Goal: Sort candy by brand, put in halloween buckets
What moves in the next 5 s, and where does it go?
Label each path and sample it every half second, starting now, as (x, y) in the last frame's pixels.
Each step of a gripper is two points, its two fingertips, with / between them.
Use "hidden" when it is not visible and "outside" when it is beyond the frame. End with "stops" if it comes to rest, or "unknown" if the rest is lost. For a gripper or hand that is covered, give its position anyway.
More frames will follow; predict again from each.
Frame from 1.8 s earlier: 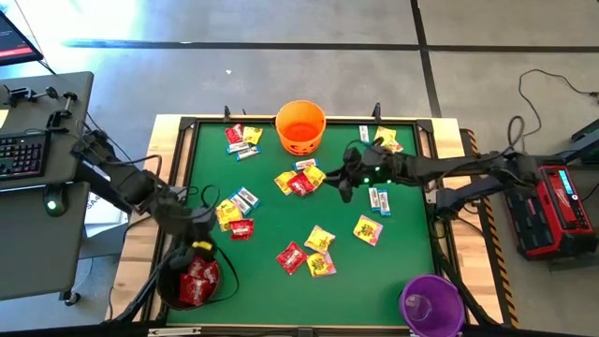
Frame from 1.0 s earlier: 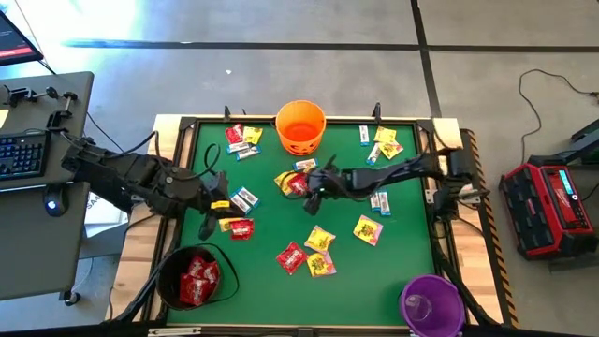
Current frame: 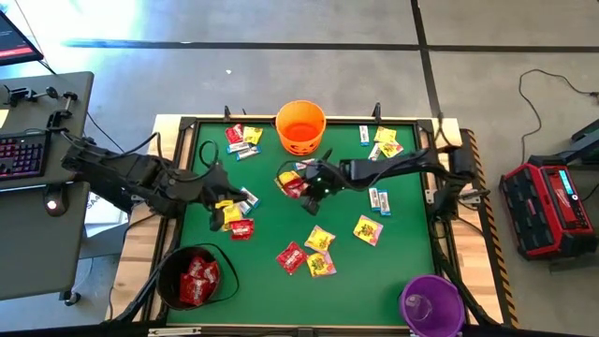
red candy packet: (296, 187) (285, 187) (279, 191) (279, 190) (263, 207) (221, 249) (198, 268) stops
robot's left gripper: (248, 196)/(248, 197) (266, 186)/(266, 196) (275, 182)/(273, 192) (275, 188)/(275, 189) (262, 194)/(262, 194) (208, 252)/(208, 252) (184, 272)/(184, 272) (191, 262)/(191, 262) (192, 260)/(192, 260) (194, 260)/(194, 260) (188, 267)/(188, 275)
robot's right gripper: (302, 194)/(302, 194) (295, 194)/(295, 194) (290, 197)/(290, 197) (289, 197)/(289, 196) (295, 187)/(296, 181) (301, 181)/(302, 175) stops

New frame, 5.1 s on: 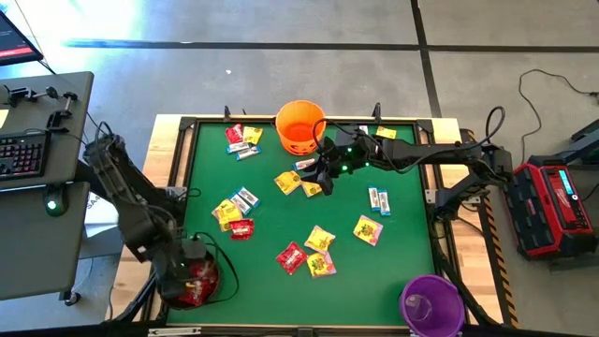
red candy packet: (241, 229) (241, 229) (241, 229) (241, 229) (243, 229) (248, 227) (253, 224) (253, 225) (244, 231) (236, 237) (222, 252)
robot's left gripper: (186, 268)/(186, 278) (196, 238)/(197, 246) (234, 226)/(235, 231) (245, 216)/(245, 223) (245, 216)/(245, 227) (249, 225)/(249, 228) (253, 223)/(253, 223) (258, 214)/(258, 214) (249, 217)/(249, 217) (233, 230)/(233, 230) (217, 245)/(217, 245)
robot's right gripper: (302, 179)/(304, 172) (302, 180)/(304, 173) (309, 186)/(310, 178) (309, 192)/(311, 184) (310, 192)/(312, 184) (311, 190)/(313, 181) (311, 189)/(314, 180) (311, 186)/(314, 178) (311, 183)/(314, 174) stops

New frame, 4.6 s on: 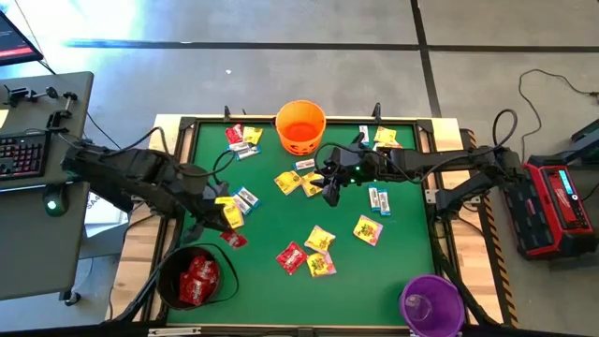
red candy packet: (234, 239) (219, 256) (203, 272) (200, 271) (202, 271) (203, 268) (203, 267) (202, 267) (202, 267) stops
robot's left gripper: (231, 232)/(231, 232) (212, 251)/(212, 251) (199, 277)/(199, 277) (190, 275)/(190, 275) (188, 275)/(188, 278) (199, 267)/(198, 273) (236, 198)/(237, 199) (231, 145)/(231, 145) (226, 135)/(233, 139) (232, 135)/(241, 140) (226, 134)/(235, 140)
robot's right gripper: (311, 182)/(315, 173) (311, 180)/(315, 171) (311, 179)/(315, 170) (311, 178)/(315, 169) (312, 177)/(316, 169) (312, 174)/(316, 166) (312, 173)/(317, 164) stops

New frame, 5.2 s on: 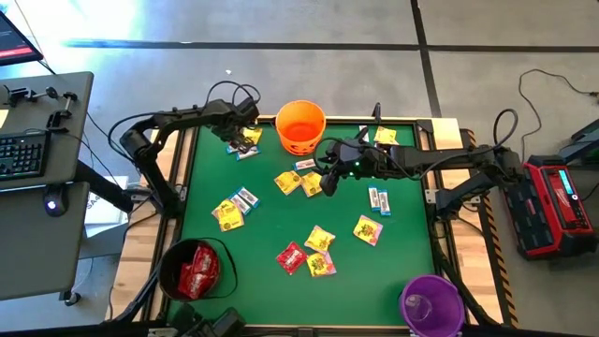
black bucket: (189, 270) (189, 270) (188, 270) (188, 270) (188, 270) (188, 270) (188, 270) (188, 269) (188, 267) (188, 259) (188, 257)
robot's left gripper: (224, 136)/(232, 141) (238, 118)/(246, 123) (237, 118)/(244, 124) (236, 114)/(243, 120) (222, 98)/(229, 103) (231, 116)/(233, 117) (231, 129)/(231, 129) (241, 134)/(248, 137) (233, 136)/(240, 139) stops

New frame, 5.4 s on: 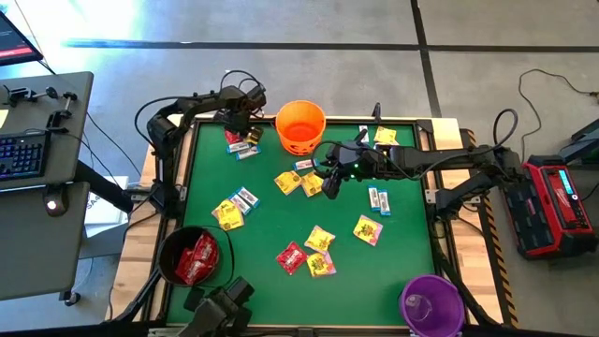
red candy packet: (234, 134) (236, 134) (236, 134) (235, 134) (235, 134) (237, 133) hidden (241, 146) (216, 189) (192, 232) (181, 241)
robot's left gripper: (235, 134)/(239, 136) (240, 135)/(240, 135) (237, 135)/(242, 139) (231, 137)/(240, 141) (234, 138)/(235, 139) (241, 131)/(241, 131) (244, 123)/(244, 123) (248, 151)/(248, 152) (213, 209)/(213, 210) (186, 237)/(186, 238) (172, 245)/(172, 246)

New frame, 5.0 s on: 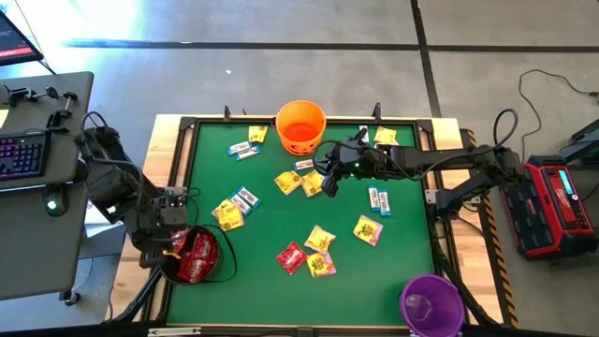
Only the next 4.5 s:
red candy packet: (181, 241) (183, 253) (189, 261) stops
robot's left gripper: (172, 245)/(172, 246) (169, 259)/(169, 259) (185, 257)/(185, 257) (196, 249)/(196, 249) (193, 253)/(193, 253) (193, 252)/(193, 257) (195, 246)/(195, 247) (236, 233)/(236, 233) (280, 242)/(280, 242) (288, 245)/(289, 247)
robot's right gripper: (316, 164)/(317, 164) (316, 165)/(317, 164) (317, 163)/(317, 162) (316, 165)/(317, 165) (315, 169)/(316, 168) (315, 169)/(316, 168) (315, 174)/(315, 174) (325, 197)/(325, 197) (340, 200)/(340, 200) (345, 198)/(345, 198)

